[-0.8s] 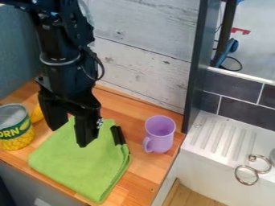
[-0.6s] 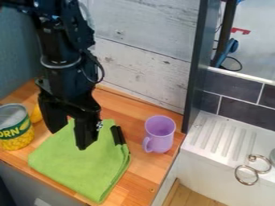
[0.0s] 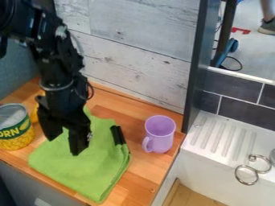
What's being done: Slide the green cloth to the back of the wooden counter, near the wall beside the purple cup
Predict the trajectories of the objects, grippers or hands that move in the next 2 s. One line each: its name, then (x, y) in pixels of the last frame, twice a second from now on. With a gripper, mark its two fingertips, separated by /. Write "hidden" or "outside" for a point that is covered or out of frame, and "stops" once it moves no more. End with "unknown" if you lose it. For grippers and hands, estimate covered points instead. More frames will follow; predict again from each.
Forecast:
green cloth: (82, 155) (85, 149) (90, 141) (98, 130) (105, 119)
black robot gripper: (52, 139)/(76, 154) (63, 149)/(87, 162) (73, 150)/(97, 162) (82, 138)/(106, 149) (91, 126)/(114, 135)

